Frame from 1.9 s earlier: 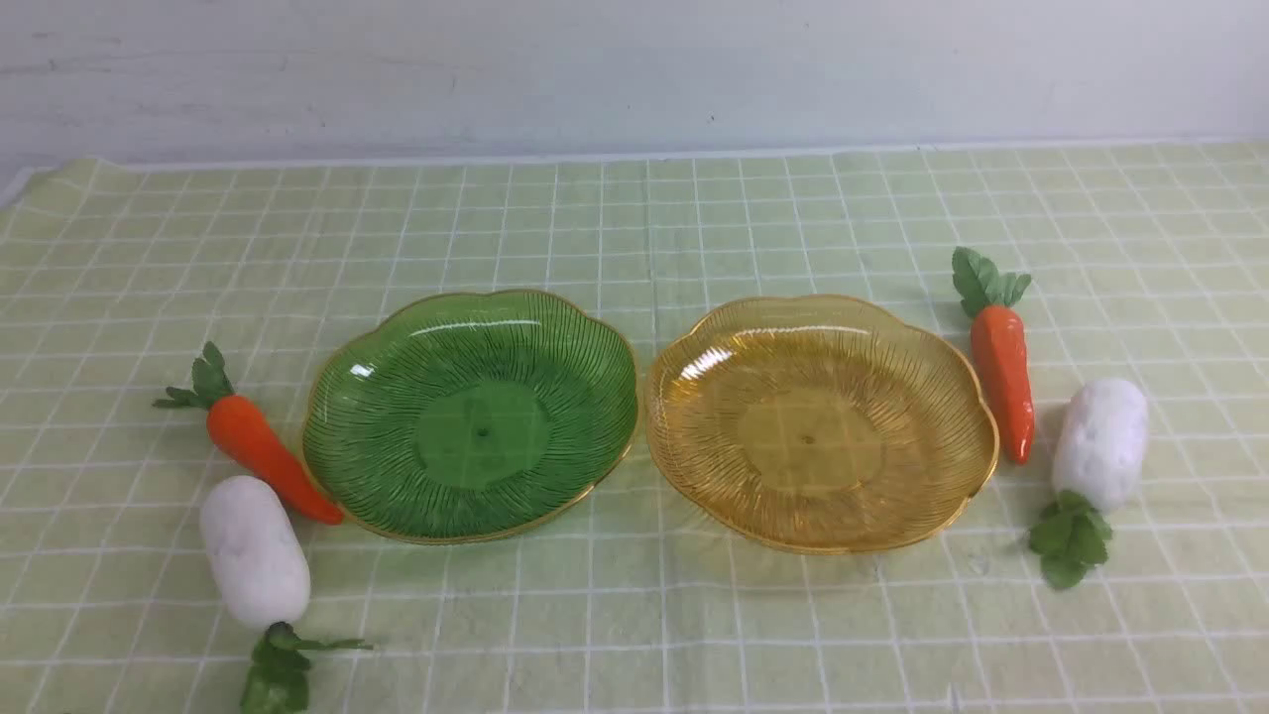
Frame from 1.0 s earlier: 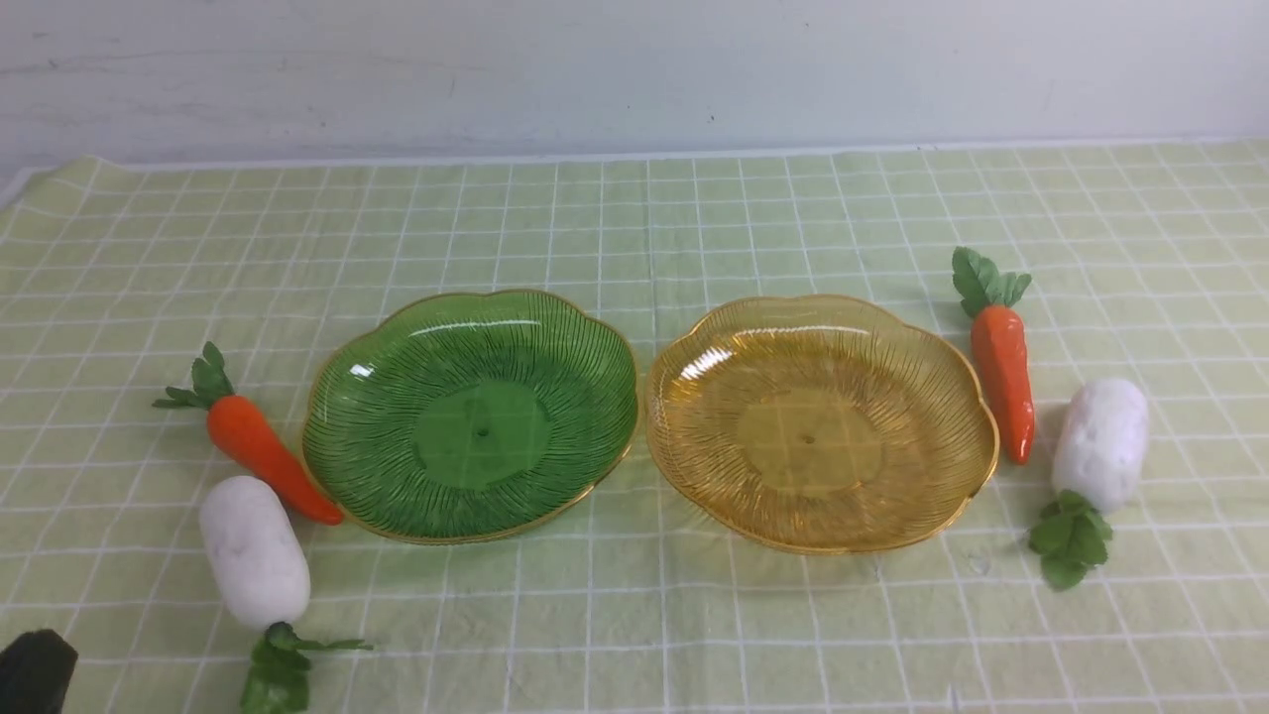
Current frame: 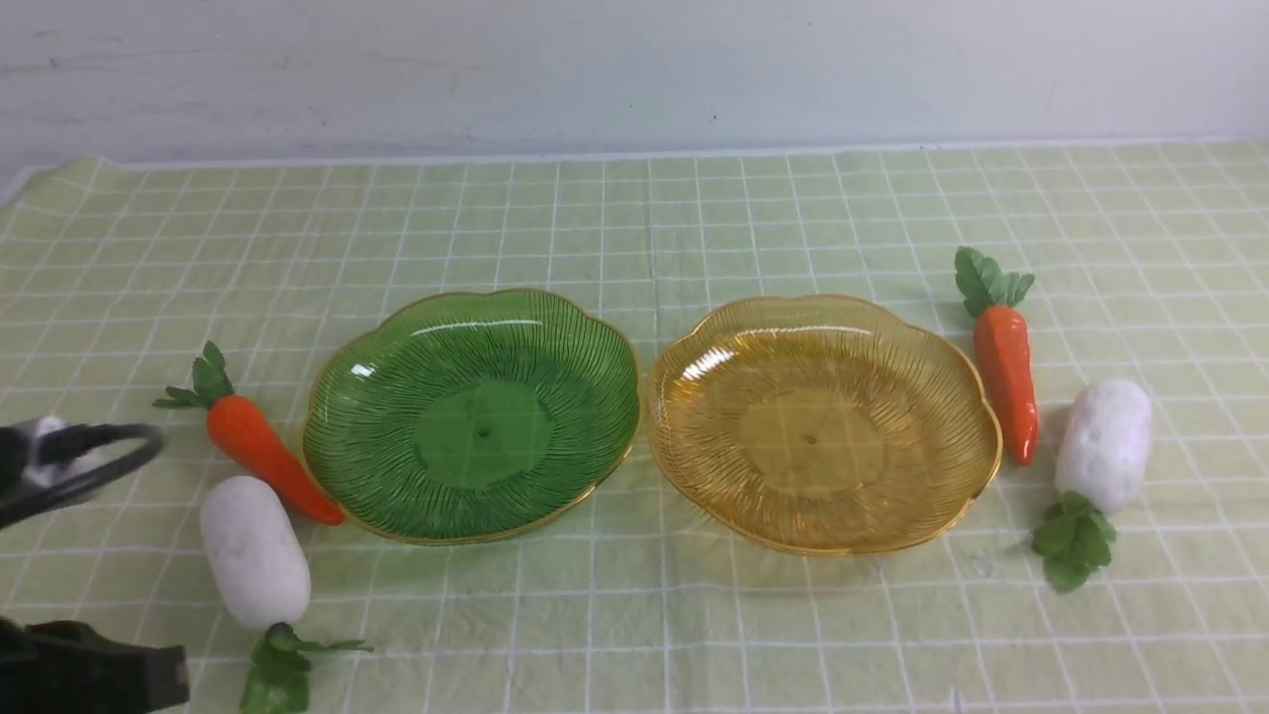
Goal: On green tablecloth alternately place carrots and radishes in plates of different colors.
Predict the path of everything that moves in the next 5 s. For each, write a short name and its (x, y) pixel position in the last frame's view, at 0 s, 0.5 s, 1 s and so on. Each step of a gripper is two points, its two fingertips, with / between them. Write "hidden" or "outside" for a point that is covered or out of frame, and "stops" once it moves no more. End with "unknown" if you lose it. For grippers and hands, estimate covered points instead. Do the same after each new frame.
white radish with leaves: (264, 583) (264, 583) (264, 583) (242, 492) (260, 398) (427, 395) (454, 430) (453, 430) stops
white radish with leaves: (1092, 476) (1092, 476) (1092, 476) (1092, 476) (1094, 478) (1037, 450) (742, 323) (569, 370) (550, 393) (539, 407) (539, 407)
orange carrot with leaves: (250, 438) (250, 438) (250, 438) (250, 438) (250, 438) (250, 438) (250, 438) (250, 439) (251, 445) (294, 347) (418, 226)
robot's left gripper: (149, 676)/(149, 676) (194, 533)/(194, 533) (192, 567)/(287, 539) (160, 603)/(241, 586) (318, 350)/(390, 343) (405, 382)/(470, 376) (342, 351)/(377, 347) (184, 380)/(190, 378) (184, 439)/(265, 399) (199, 411)/(240, 397) (582, 228)/(622, 221)
robot's right gripper: outside outside (1243, 483)/(1243, 483) (1198, 408)/(1243, 425) (1064, 416)/(1145, 452) (1070, 389)/(1130, 416) (657, 280)/(710, 293) (516, 307)/(580, 326) (701, 144)/(769, 162) (1034, 125)/(1112, 125) (1021, 314)/(1085, 324)

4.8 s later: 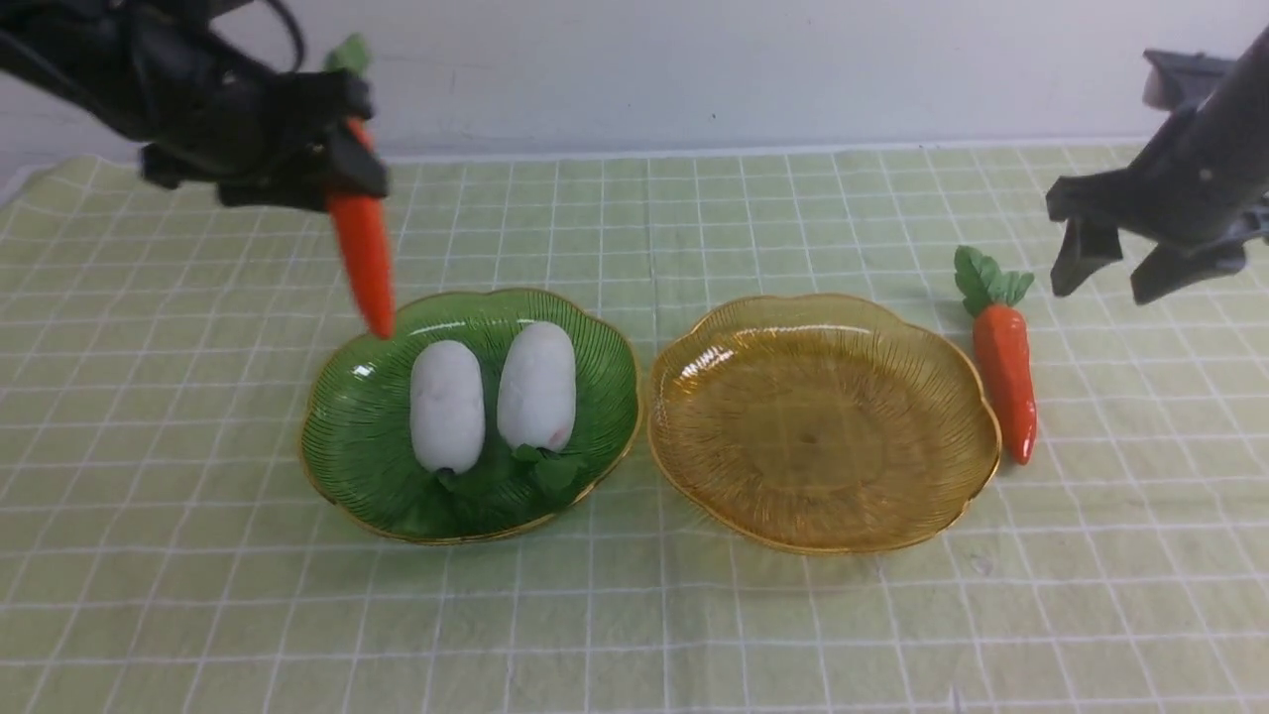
orange carrot with leaves: (357, 194) (510, 274) (663, 354) (785, 418) stops
orange carrot with leaves: (999, 351) (949, 371) (899, 391) (858, 407) (852, 407) stops
robot's left gripper: (327, 203)/(369, 191) (730, 355)/(770, 353) (676, 348)/(746, 336) (408, 258)/(408, 258) (171, 531)/(171, 531) (75, 633)/(75, 633) (88, 629)/(88, 629) (98, 639)/(98, 639) (86, 711)/(86, 711) outside outside
robot's right gripper: (1065, 284)/(1135, 290) (983, 370)/(1039, 381) (1005, 275)/(1039, 282) (861, 356)/(938, 359) (1107, 226)/(1110, 226) outside outside outside outside stops

